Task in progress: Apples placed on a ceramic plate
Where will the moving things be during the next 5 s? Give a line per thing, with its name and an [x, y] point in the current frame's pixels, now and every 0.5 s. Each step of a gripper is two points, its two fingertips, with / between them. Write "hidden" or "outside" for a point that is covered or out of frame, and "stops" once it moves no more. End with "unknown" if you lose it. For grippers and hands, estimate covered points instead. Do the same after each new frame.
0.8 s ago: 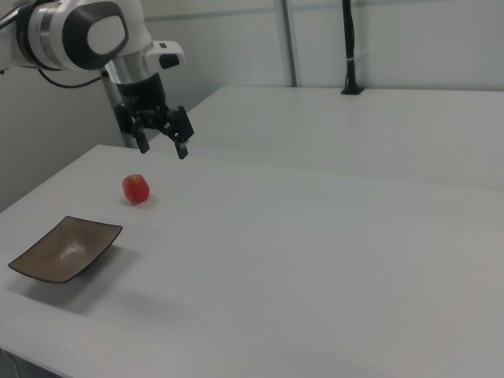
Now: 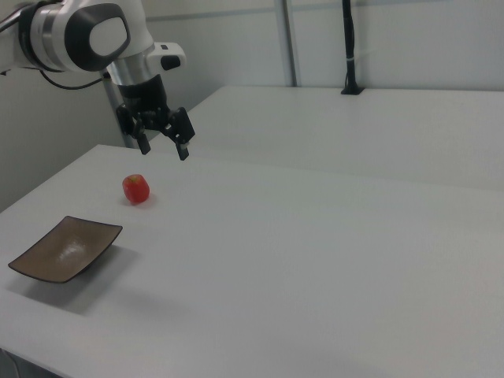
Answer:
red apple: [136, 189] [136, 189] [136, 189] [136, 189] [136, 189] [136, 189] [136, 189] [136, 189] [136, 179] [134, 163] [133, 147]
gripper: [184, 158]/[149, 153] [182, 160]/[147, 156] [166, 150]/[132, 149] [150, 142]/[119, 140] [142, 154]/[114, 152] [143, 169]/[116, 168] [147, 179]/[121, 178] [146, 187]/[120, 188] [147, 188]/[126, 190] [147, 183]/[128, 185] [146, 151]/[126, 152]

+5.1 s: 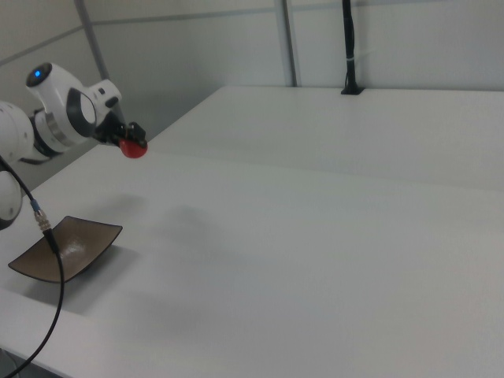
red apple: [133, 144] [105, 165] [78, 186] [62, 206] [63, 223] [64, 240] [65, 249] stops
gripper: [145, 145]/[125, 146] [123, 141]/[102, 140] [92, 171]/[69, 169] [67, 216]/[41, 217] [62, 239]/[35, 241] [77, 242]/[51, 245] [84, 242]/[50, 246] [87, 217]/[54, 220] [95, 172]/[63, 173] [138, 150]/[110, 143] [170, 153]/[140, 145]

